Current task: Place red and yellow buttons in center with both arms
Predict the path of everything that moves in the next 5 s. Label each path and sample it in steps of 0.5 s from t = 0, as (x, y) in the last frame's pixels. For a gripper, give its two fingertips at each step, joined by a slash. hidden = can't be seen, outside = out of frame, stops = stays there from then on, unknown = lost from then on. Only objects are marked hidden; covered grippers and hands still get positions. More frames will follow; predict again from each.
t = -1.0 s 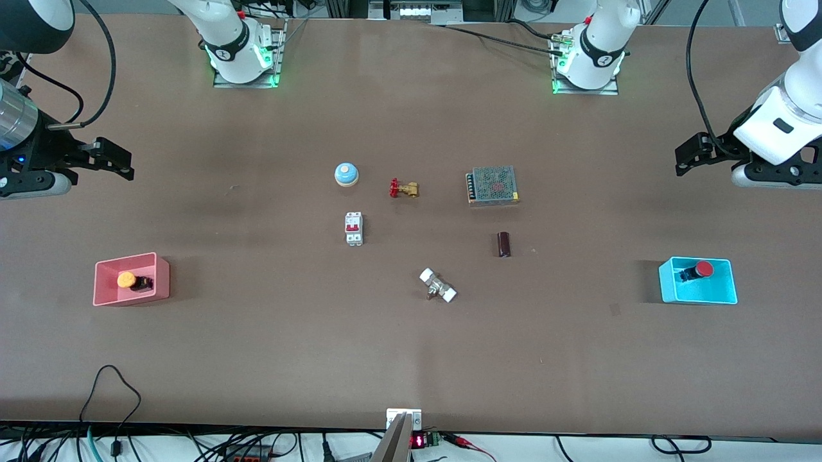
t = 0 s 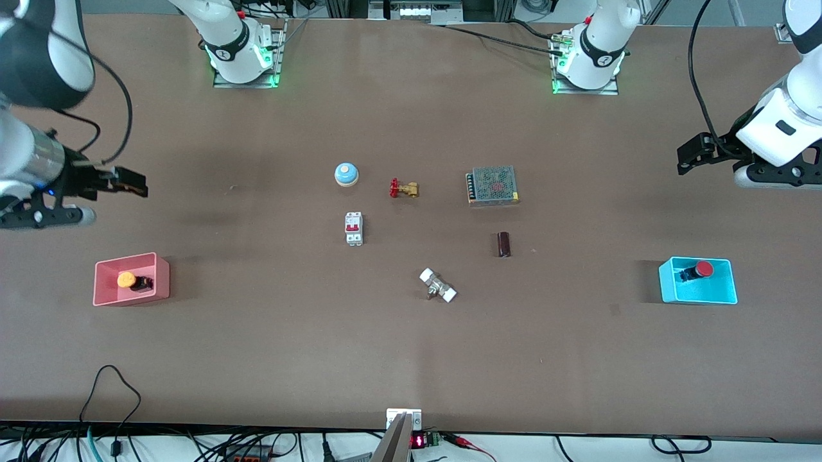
yellow push button: (134, 281) (134, 281) (134, 281) (134, 281) (134, 281) (134, 281) (134, 281) (134, 281) (127, 251) (175, 239) (241, 242)
red push button: (697, 271) (697, 271) (697, 271) (697, 271) (697, 271) (697, 271) (697, 271) (707, 270) (660, 248) (622, 241) (598, 246)
robot's left gripper: (681, 171)/(732, 172) (696, 198)/(744, 197) (716, 250)/(757, 248) (692, 268)/(728, 267) (687, 273)/(721, 272) (685, 273)/(713, 272) (689, 273)/(704, 272) (704, 277)/(721, 278) (654, 245)/(672, 245) (622, 242)/(639, 242) (581, 248)/(597, 247)
robot's right gripper: (97, 197)/(143, 194) (82, 243)/(127, 240) (90, 276)/(131, 271) (95, 284)/(135, 280) (106, 284)/(144, 280) (110, 284)/(146, 280) (122, 284)/(143, 281) (126, 284)/(140, 282) (108, 257)/(124, 254) (179, 240)/(194, 238) (240, 247)/(253, 245)

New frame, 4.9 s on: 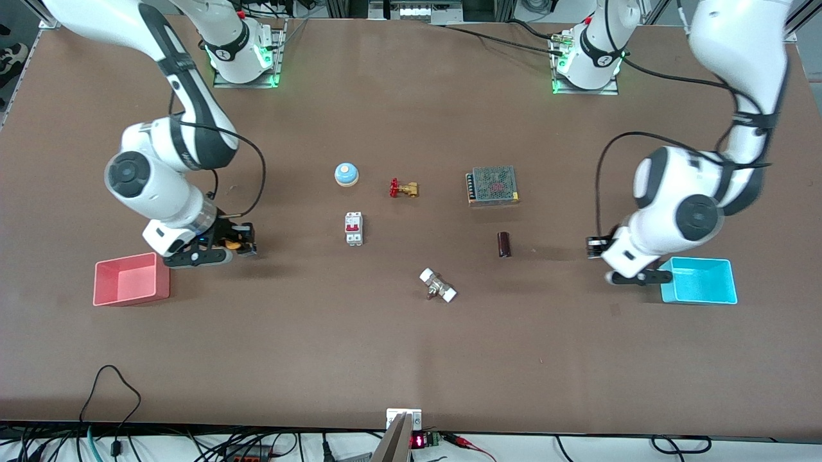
yellow push button: (239, 243) (247, 240) (255, 238) (259, 237) stops
red push button: (602, 246) (582, 244) (561, 242) (552, 241) stops
robot's left gripper: (593, 248)/(609, 248) (557, 243)/(572, 243) (547, 240)/(562, 240) (546, 243)/(563, 243) (540, 242)/(573, 242) (543, 245)/(577, 244) (602, 252)/(643, 253) (646, 230)/(698, 232) (675, 221)/(729, 225) (704, 177)/(757, 180) (697, 175)/(749, 179)
robot's right gripper: (233, 246)/(247, 245) (252, 241)/(264, 240) (251, 241)/(264, 240) (252, 239)/(265, 238) (248, 239)/(269, 237) (228, 245)/(263, 242) (150, 243)/(193, 238) (74, 198)/(121, 197) (74, 183)/(122, 183) stops

